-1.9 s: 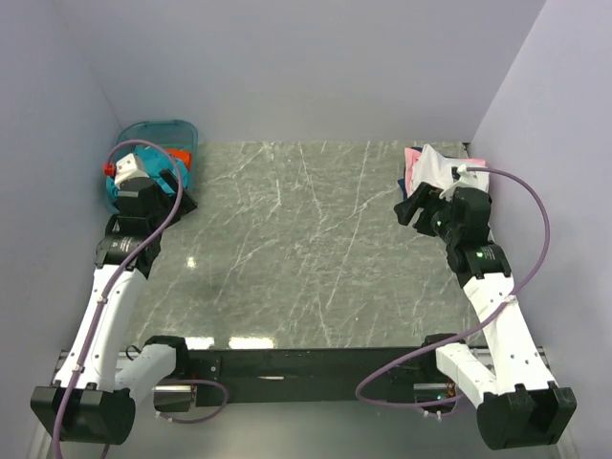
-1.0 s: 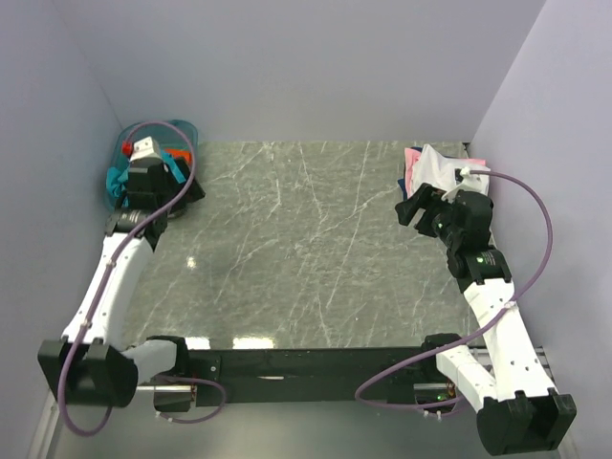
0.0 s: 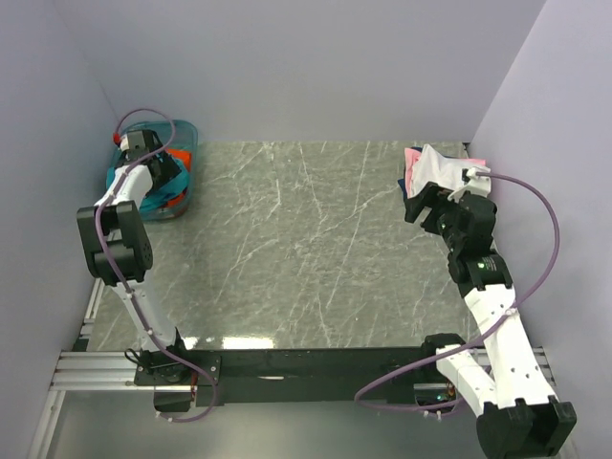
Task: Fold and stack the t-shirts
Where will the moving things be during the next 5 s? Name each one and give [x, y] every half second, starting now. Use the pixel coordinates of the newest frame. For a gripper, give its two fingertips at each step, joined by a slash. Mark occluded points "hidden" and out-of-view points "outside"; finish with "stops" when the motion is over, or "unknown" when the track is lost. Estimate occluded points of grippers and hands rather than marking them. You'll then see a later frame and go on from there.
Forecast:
teal t-shirt: [147, 178] [143, 179] [142, 165] [153, 153] [212, 190] [272, 227] [278, 230] stops
robot's left gripper: [153, 191]/[173, 175] [156, 182]/[156, 182] [125, 141]/[125, 141] [142, 102]/[142, 102] [226, 83]/[227, 83] [232, 206]/[251, 194] [237, 246]/[253, 238] [238, 250]/[254, 242] [245, 246]/[250, 243] [242, 235]/[242, 235] [241, 226]/[241, 226]
robot's right gripper: [409, 200]/[437, 208] [406, 200]/[434, 209] [402, 200]/[429, 208] [399, 198]/[425, 206] [399, 201]/[425, 209] [398, 215]/[424, 223] [381, 238]/[407, 244] [364, 245]/[389, 249] [351, 240]/[371, 242] [333, 240]/[352, 241] [328, 235]/[342, 236]

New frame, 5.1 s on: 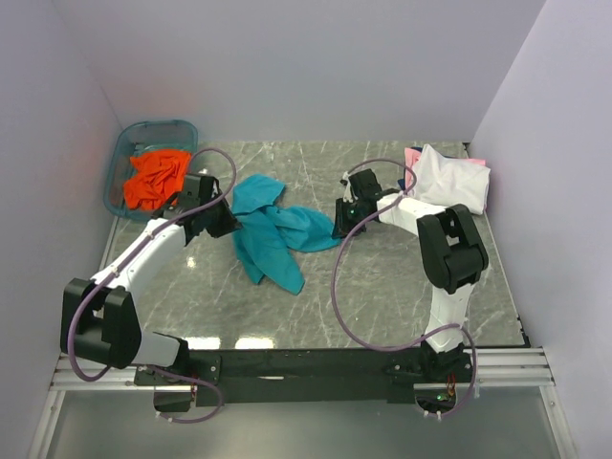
teal t-shirt: [275, 231] [273, 215] [298, 189] [316, 220] [330, 247] stops
robot's left gripper: [241, 226]/[241, 226] [231, 169]/[231, 169] [190, 141]/[190, 141] [227, 175]/[243, 165] [228, 244]/[242, 235] [233, 291]/[244, 285] [236, 303]/[243, 300] [237, 302]/[244, 299] [239, 302]/[241, 302] [240, 292]/[240, 292] [226, 255]/[226, 255]
robot's right gripper: [333, 237]/[336, 237] [343, 199]/[343, 199] [408, 138]/[408, 138] [391, 144]/[405, 145] [371, 191]/[393, 196] [367, 224]/[387, 230] [368, 229]/[387, 235] [368, 230]/[387, 236] [367, 232]/[387, 238] [370, 244]/[390, 251] [389, 274]/[403, 279]

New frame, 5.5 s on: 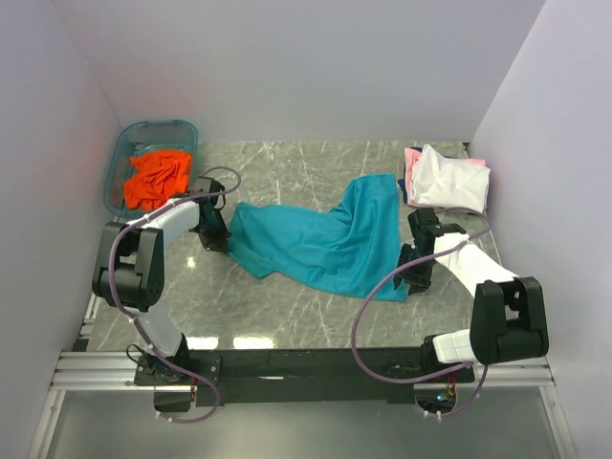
teal t-shirt: [327, 242] [327, 242] [325, 235] [320, 218] [293, 186] [292, 193] [298, 202] [295, 206] [297, 236] [298, 267] [302, 277]
robot's left gripper: [226, 251]/[226, 251] [229, 250]/[229, 250] [231, 247]/[231, 247] [231, 191]/[231, 191] [191, 114]/[191, 114] [132, 82]/[132, 82] [214, 104]/[214, 104] [157, 81]/[157, 81] [78, 101]/[78, 101] [218, 108]/[223, 104] [242, 173]/[258, 160]
robot's right gripper: [396, 288]/[408, 292] [397, 296]/[406, 300] [399, 300]/[399, 300] [398, 227]/[398, 227] [415, 144]/[415, 144] [451, 124]/[451, 124] [404, 142]/[404, 142] [426, 118]/[426, 118] [498, 120]/[498, 120] [413, 166]/[421, 169] [384, 183]/[408, 190]

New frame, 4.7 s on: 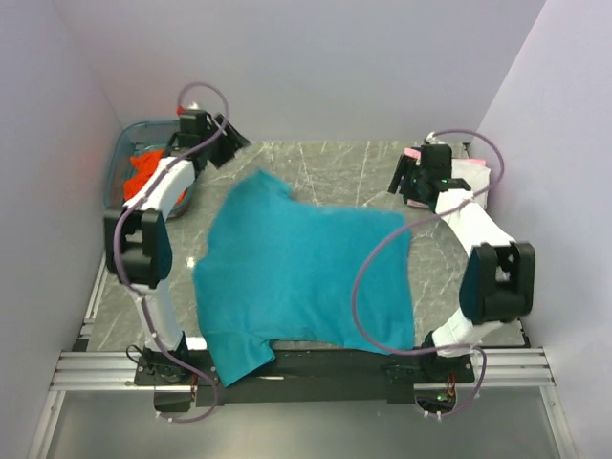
teal t-shirt: [298, 277] [302, 276] [303, 275] [302, 269] [300, 248] [299, 234] [298, 224] stops
robot's left gripper: [235, 154]/[249, 141] [239, 189]/[255, 176] [247, 233]/[264, 222] [246, 234]/[264, 225] [251, 215]/[268, 208] [251, 194]/[268, 187] [252, 189]/[269, 182] [229, 196]/[247, 188] [201, 273]/[215, 262] [204, 296]/[211, 289] [207, 298]/[212, 293]
robot's right gripper: [391, 186]/[413, 194] [381, 189]/[405, 198] [376, 234]/[398, 245] [373, 240]/[394, 251] [370, 228]/[390, 239] [366, 207]/[386, 218] [365, 196]/[384, 207] [363, 196]/[381, 207] [368, 206]/[387, 216] [368, 214]/[387, 224] [369, 215]/[388, 225]

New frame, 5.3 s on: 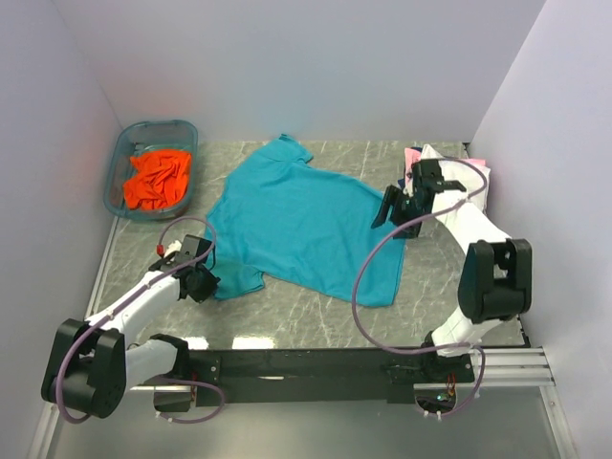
teal t-shirt: [298, 224] [298, 224] [298, 224] [299, 224] [299, 224] [299, 224] [299, 224] [304, 227] [306, 230] [308, 227] [311, 223]
robot's left gripper: [214, 292]/[214, 292] [218, 276]/[218, 276] [215, 275]/[215, 275] [211, 274]/[211, 274] [211, 272]/[211, 272] [211, 273]/[211, 273] [210, 273]/[210, 273] [205, 273]/[205, 273] [199, 270]/[199, 270] [217, 230]/[217, 230] [243, 199]/[243, 199]
robot's right gripper: [373, 227]/[393, 236] [378, 283]/[400, 291] [375, 299]/[388, 304] [377, 286]/[386, 289] [384, 302]/[394, 305] [380, 310]/[390, 313] [383, 314]/[384, 314] [383, 323]/[383, 323] [379, 329]/[379, 329] [377, 313]/[377, 313] [385, 303]/[385, 303]

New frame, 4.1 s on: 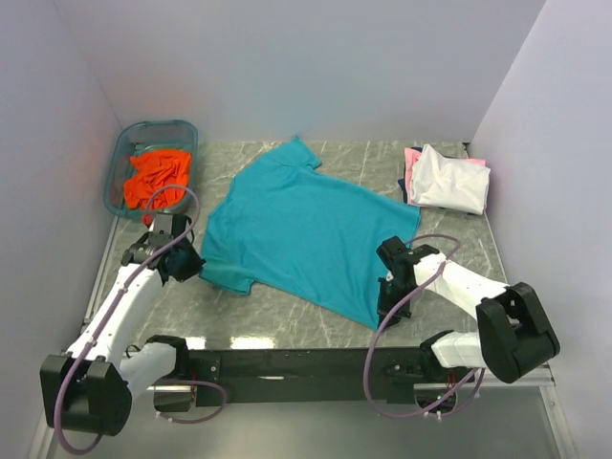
teal t-shirt: [306, 230] [309, 226] [312, 222] [314, 219] [316, 216] stops
robot's left gripper: [200, 269]/[200, 269] [221, 224]/[221, 224] [245, 196]/[245, 196] [250, 188]/[250, 188] [248, 184]/[248, 184] [252, 180]/[252, 180] [253, 174]/[265, 170] [232, 199]/[246, 192] [224, 215]/[239, 208] [220, 217]/[235, 210] [214, 223]/[226, 218]
robot's right gripper: [379, 328]/[379, 328] [379, 312]/[379, 312] [384, 301]/[384, 301] [390, 287]/[390, 287] [395, 279]/[395, 279] [397, 278]/[397, 278] [394, 260]/[403, 264] [395, 268]/[405, 273] [393, 291]/[402, 297] [396, 295]/[397, 295] [397, 295]/[397, 295]

